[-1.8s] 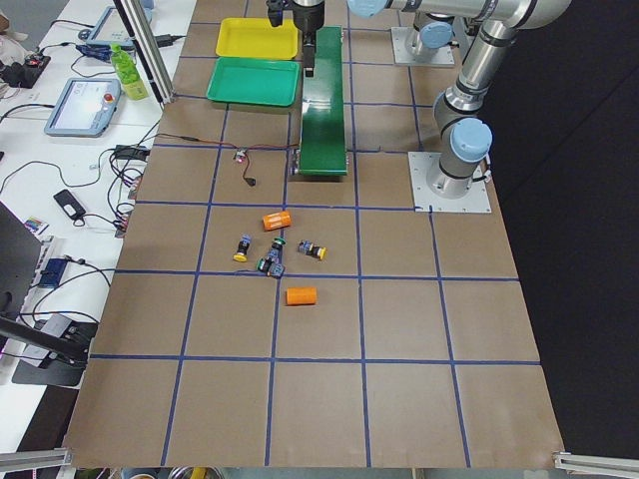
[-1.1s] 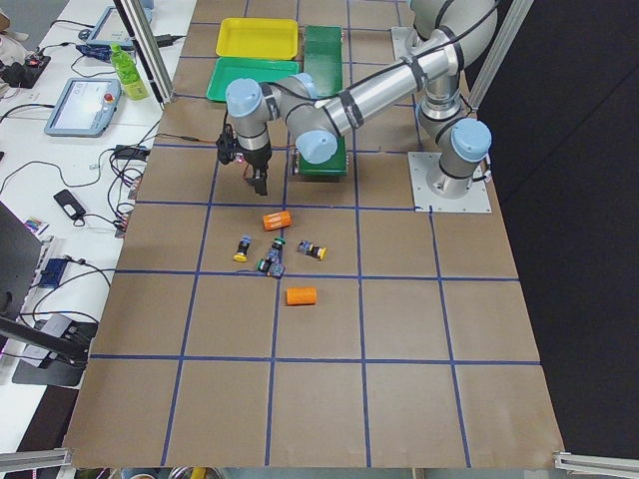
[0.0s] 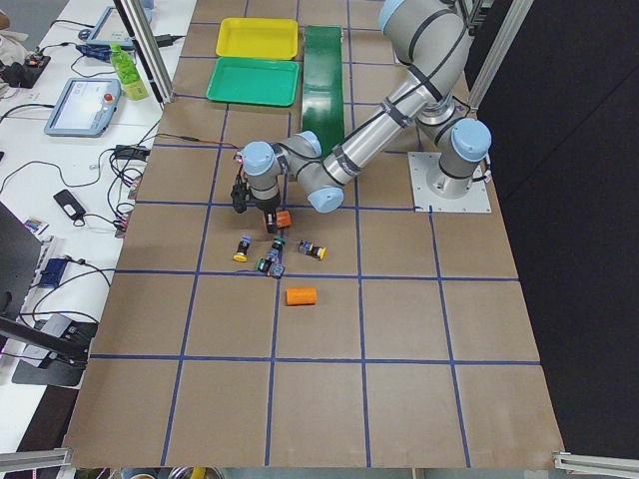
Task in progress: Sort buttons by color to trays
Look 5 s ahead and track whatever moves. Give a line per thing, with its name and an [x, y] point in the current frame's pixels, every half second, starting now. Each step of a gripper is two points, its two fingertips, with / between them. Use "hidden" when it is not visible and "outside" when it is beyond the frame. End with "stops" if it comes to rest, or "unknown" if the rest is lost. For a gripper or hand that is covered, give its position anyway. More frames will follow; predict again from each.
orange cylinder with white print: [278, 221] [283, 205] [294, 186] [310, 164] [321, 148] [323, 144] hidden hidden [319, 126] [320, 123] [320, 120]
robot's left gripper: [274, 233]/[272, 211] [281, 221]/[279, 209] [298, 187]/[290, 177] [323, 158]/[313, 152] [331, 151]/[315, 143] [319, 155]/[301, 141] [312, 197]/[301, 175] [309, 237]/[309, 211] [306, 249]/[315, 224] [306, 258]/[316, 236] [309, 255]/[313, 245]

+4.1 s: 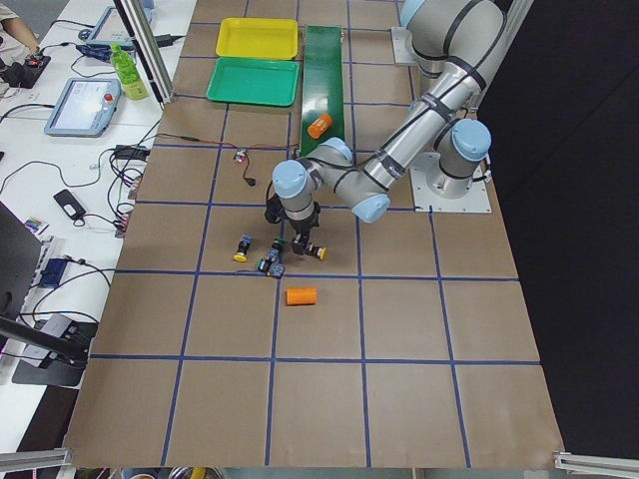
orange cylinder with white print: [319, 126] [320, 123] [321, 120] hidden hidden hidden hidden [321, 101] [321, 99] [321, 97] [321, 94]
yellow push button: [312, 250] [312, 251] [312, 251] [317, 216] [322, 181] [327, 146] hidden hidden hidden [326, 128] [326, 126]
robot's left gripper: [306, 251]/[315, 226] [306, 260]/[316, 238] [310, 252]/[313, 244] [310, 204]/[311, 196] [317, 149]/[318, 142] [327, 145]/[327, 137] [312, 144]/[310, 123] [286, 188]/[287, 165] [261, 229]/[266, 204] [243, 244]/[256, 222] [237, 252]/[247, 228]

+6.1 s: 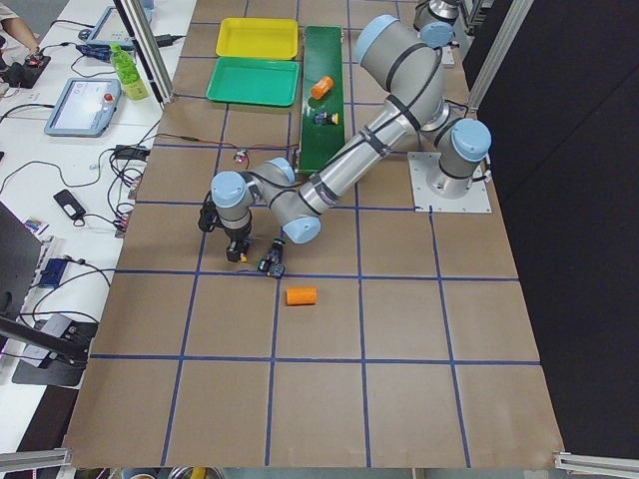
orange cylinder with white print: [321, 88] [322, 85] [323, 83] hidden hidden hidden hidden hidden [324, 65] [324, 62] [324, 59]
yellow push button: [326, 119] [326, 116] [326, 112] [326, 108] [326, 105] [326, 103] [326, 100] [326, 96] [326, 93] [326, 89] [326, 86]
yellow push button: [242, 249] [243, 239] [257, 215] [297, 162] [310, 149] [319, 141] [323, 135] [323, 130] [323, 126] [323, 122] [323, 118]
robot's left gripper: [239, 258]/[247, 233] [240, 257]/[247, 235] [255, 218]/[259, 198] [297, 168]/[297, 149] [318, 144]/[315, 128] [322, 143]/[319, 124] [304, 141]/[302, 121] [281, 194]/[285, 171] [263, 239]/[273, 216] [263, 251]/[281, 231] [271, 246]/[297, 235]

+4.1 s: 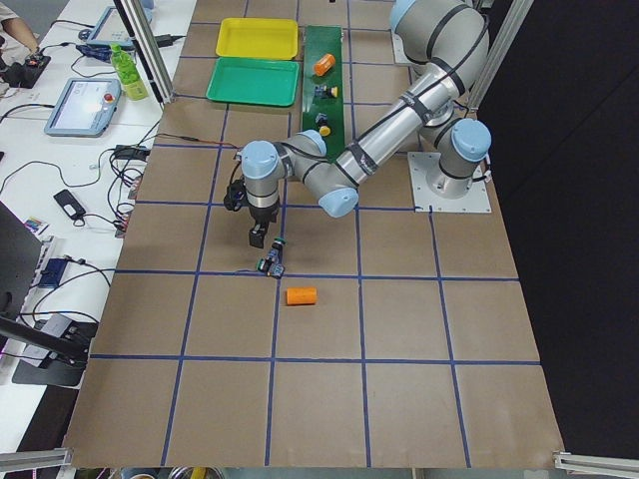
orange cylinder with white print: [324, 65] [324, 62] [324, 59] [324, 56] [324, 54] [324, 52] [324, 49] [324, 45] [324, 42] [324, 39] [324, 37]
yellow push button: [326, 92] [326, 89] [326, 86] [326, 83] [326, 80] [326, 77] [326, 75] hidden hidden hidden hidden
yellow push button: [323, 125] [323, 121] [323, 118] [323, 115] [323, 111] [323, 108] [323, 105] [323, 101] [323, 98] [323, 95] hidden
green push button: [275, 249] [275, 249] [275, 249] [275, 250] [275, 250] [277, 246] [283, 236] [293, 209] [305, 178] [317, 146] [321, 134]
robot's left gripper: [261, 245]/[272, 222] [266, 251]/[286, 232] [269, 246]/[296, 237] [265, 247]/[293, 242] [265, 251]/[292, 246] [271, 251]/[286, 248] [280, 226]/[290, 223] [291, 172]/[298, 166] [308, 145]/[310, 138] [318, 138]/[318, 131] [315, 140]/[315, 123]
robot's right gripper: [333, 5]/outside [332, 6]/outside [328, 7]/outside [321, 7]/outside [320, 8]/outside [319, 9]/outside [319, 10]/outside [318, 9]/outside [321, 13]/[325, 1] stops

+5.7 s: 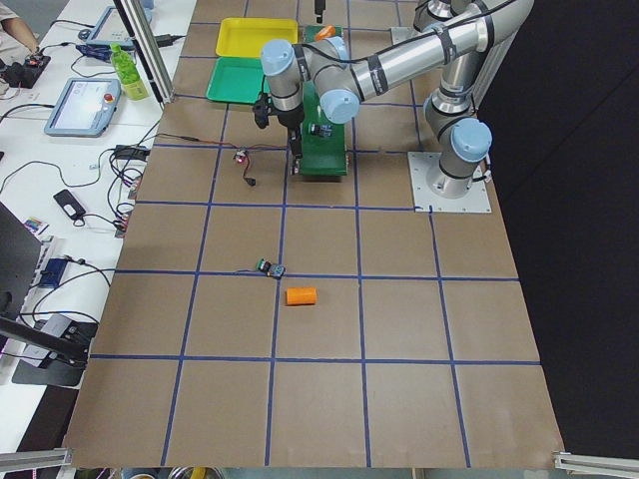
orange cylinder with white print: [324, 34] [325, 32] [325, 29] [325, 27] [325, 25] [325, 22] [326, 20] [330, 19] stops
yellow push button: hidden hidden [323, 52] [316, 42] [309, 32] [298, 22] [271, 16] [267, 29] [263, 41] stops
green push button: [321, 130] [321, 126] [320, 123] [320, 120] [320, 116] [319, 114] hidden hidden hidden hidden hidden
robot's left gripper: [299, 172]/[296, 150] [299, 230]/[296, 204] [301, 281]/[298, 252] [299, 301]/[299, 274] [300, 302]/[301, 282] [298, 286]/[300, 271] [292, 215]/[298, 203] [304, 162]/[313, 153] [314, 147]/[326, 141] [314, 133]/[327, 131] [316, 136]/[331, 135]
robot's right gripper: [320, 31]/[323, 18] [321, 46]/[322, 33] [322, 56]/[324, 43] [324, 61]/[325, 50] [321, 49]/[322, 45] [298, 26]/[299, 22] [270, 20]/[272, 16] [263, 31]/[265, 27] [267, 25]/[274, 14] [297, 19]/[310, 9] [311, 28]/[327, 20]

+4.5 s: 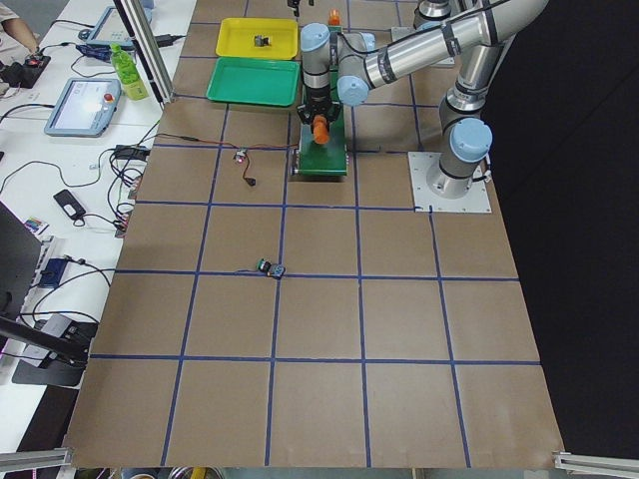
yellow push button: hidden hidden hidden [323, 55] [323, 53] [322, 51] [318, 47] [292, 27] [278, 22] [266, 19] [262, 30]
green push button: [271, 268] [271, 268] [271, 268] [271, 268] [271, 268] [271, 268] [271, 268] [275, 263] [290, 217] [306, 169] [314, 137]
robot's left gripper: [314, 133]/[327, 131] [315, 136]/[331, 135] [299, 135]/[325, 133] [284, 182]/[308, 169] [273, 232]/[288, 210] [268, 270]/[278, 245] [269, 283]/[277, 259] [279, 271]/[282, 260] [288, 221]/[289, 210] [310, 172]/[310, 162] [319, 140]/[318, 132]
robot's right gripper: [299, 19]/[312, 9] [311, 29]/[327, 21] [308, 40]/[324, 34] [309, 49]/[325, 42] [312, 53]/[328, 46] [317, 54]/[324, 51] [312, 49]/[318, 46] [286, 28]/[292, 25] [261, 24]/[264, 19] stops

